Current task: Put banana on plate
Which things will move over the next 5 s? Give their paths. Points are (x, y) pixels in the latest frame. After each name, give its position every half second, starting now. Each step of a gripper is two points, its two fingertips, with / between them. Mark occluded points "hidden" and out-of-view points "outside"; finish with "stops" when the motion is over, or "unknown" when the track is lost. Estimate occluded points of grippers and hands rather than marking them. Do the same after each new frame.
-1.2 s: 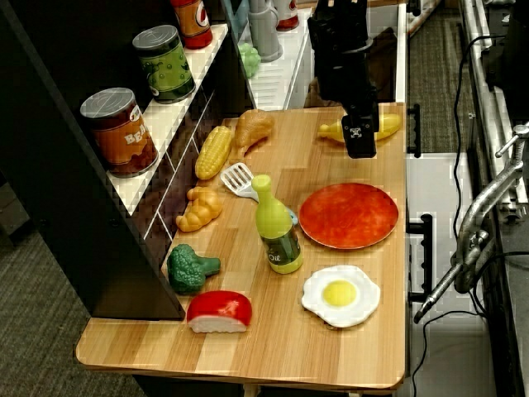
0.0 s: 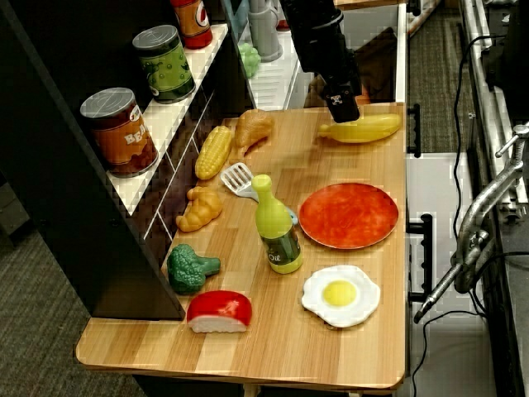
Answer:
yellow banana: (361, 129) (363, 129) (365, 129) (351, 129) (342, 138) (342, 161) (343, 178) (346, 188) (349, 197) stops
black robot gripper: (347, 121)/(351, 92) (360, 134)/(361, 106) (374, 147)/(371, 120) (359, 149)/(358, 120) (350, 159)/(349, 129) (350, 184)/(349, 152) (350, 200)/(350, 167) (352, 205)/(352, 173) (354, 209)/(354, 178) stops

